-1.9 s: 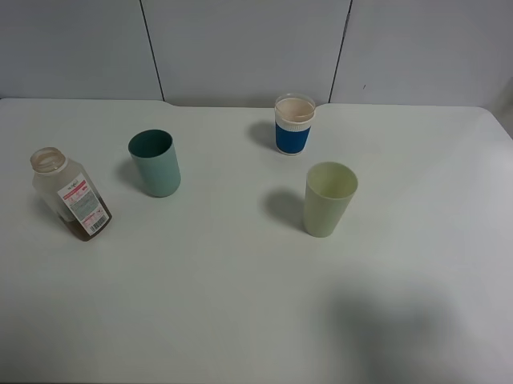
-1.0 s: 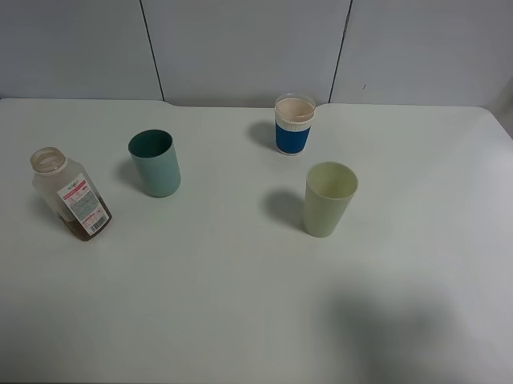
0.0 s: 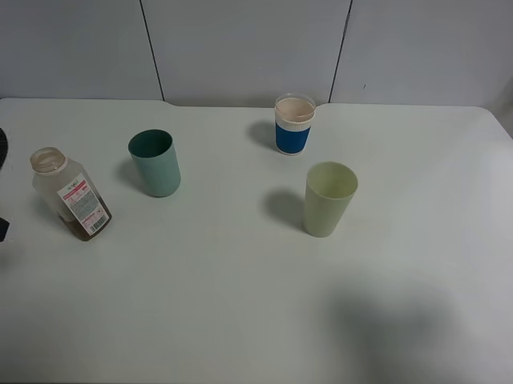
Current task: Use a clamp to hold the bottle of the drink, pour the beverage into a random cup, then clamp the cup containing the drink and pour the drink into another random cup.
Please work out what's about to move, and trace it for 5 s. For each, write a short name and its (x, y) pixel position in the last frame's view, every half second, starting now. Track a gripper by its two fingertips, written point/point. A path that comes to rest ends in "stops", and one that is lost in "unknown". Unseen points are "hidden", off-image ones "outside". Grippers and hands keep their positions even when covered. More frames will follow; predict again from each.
clear plastic drink bottle: (72, 195) (72, 195) (72, 195) (72, 195) (72, 195) (75, 196) (80, 196) (84, 197) (77, 192) (64, 182) (46, 165)
black robot gripper: (9, 225)/(0, 200) (59, 230)/(25, 201) (88, 227)/(42, 198) (101, 219)/(53, 191) (113, 210)/(63, 184) (113, 208)/(66, 184) (108, 208)/(67, 186) (104, 209)/(67, 187) (95, 204)/(59, 184) (81, 194)/(45, 174) (63, 174)/(26, 157)

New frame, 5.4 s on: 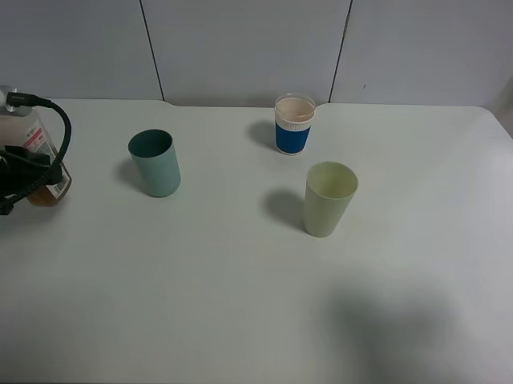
clear plastic drink bottle: (33, 153) (35, 142) (61, 121) (121, 102) (175, 95) (209, 100) (224, 109) (239, 118) (256, 125) (273, 130) (281, 128)
black robot gripper: (50, 159)/(12, 144) (54, 154)/(17, 134) (77, 140)/(42, 112) (134, 125)/(105, 87) (185, 120)/(157, 75) (215, 129)/(194, 77) (225, 136)/(215, 85) (235, 143)/(236, 93) (250, 150)/(252, 100) (268, 154)/(271, 104) (276, 152)/(283, 103)

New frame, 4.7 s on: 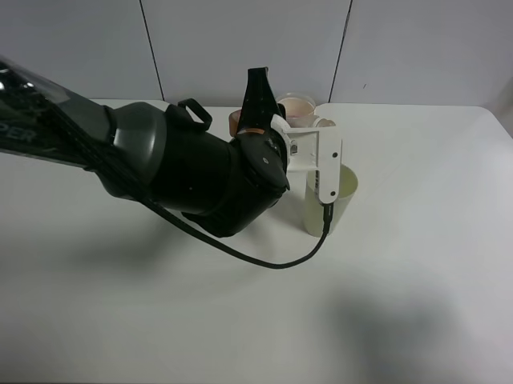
clear plastic drink bottle: (280, 132) (282, 125) (282, 120) (283, 117) (283, 114) (284, 110) (286, 107) (288, 104) (290, 101) (293, 97) (295, 92)
black robot gripper: (275, 155)/(279, 106) (277, 150)/(285, 102) (276, 146)/(288, 99) (275, 144)/(291, 99) (274, 141)/(294, 97) (274, 138)/(296, 95) (275, 135)/(298, 94) (276, 132)/(300, 91) (277, 129)/(302, 89) (278, 123)/(306, 85) (280, 118)/(309, 82)

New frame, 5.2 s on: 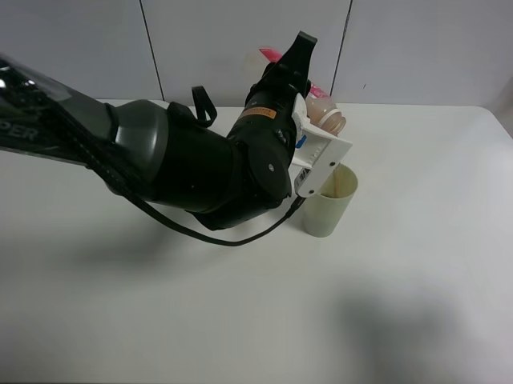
clear plastic drink bottle: (296, 90) (299, 83) (306, 73) (312, 63) (306, 67) (273, 87) (236, 104) (199, 123) (154, 167) (129, 170) (103, 172)
black robot gripper: (281, 117)/(309, 81) (283, 109)/(315, 76) (289, 96)/(323, 69) (294, 84)/(332, 62) (288, 87)/(322, 62) (264, 111)/(271, 81) (236, 131)/(217, 102) (208, 152)/(163, 124) (165, 190)/(123, 170) (143, 189)/(101, 170) (121, 187)/(80, 170)

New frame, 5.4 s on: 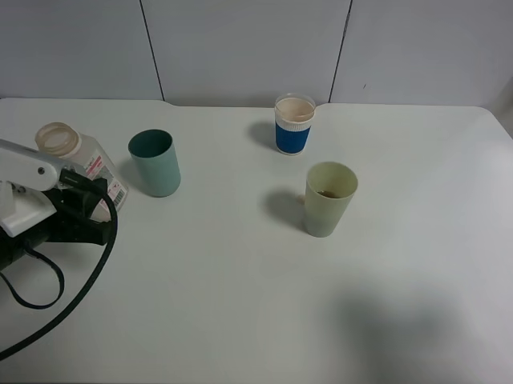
clear plastic drink bottle: (85, 174) (98, 188) (111, 202) stops
black robot gripper: (105, 186)/(64, 170) (115, 200)/(77, 183) (126, 214)/(91, 197) (127, 214)/(90, 197) (127, 214)/(90, 197) (137, 222)/(87, 199) (146, 230)/(84, 202) (148, 242)/(79, 214) (141, 208)/(78, 186) (134, 173)/(77, 157) (124, 123)/(62, 109)

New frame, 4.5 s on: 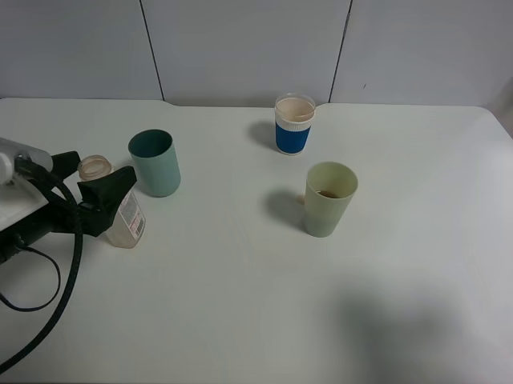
black robot gripper: (134, 172)/(77, 156) (123, 121)/(62, 107) (139, 58)/(71, 38) (57, 62)/(3, 44) outside outside outside outside outside outside outside

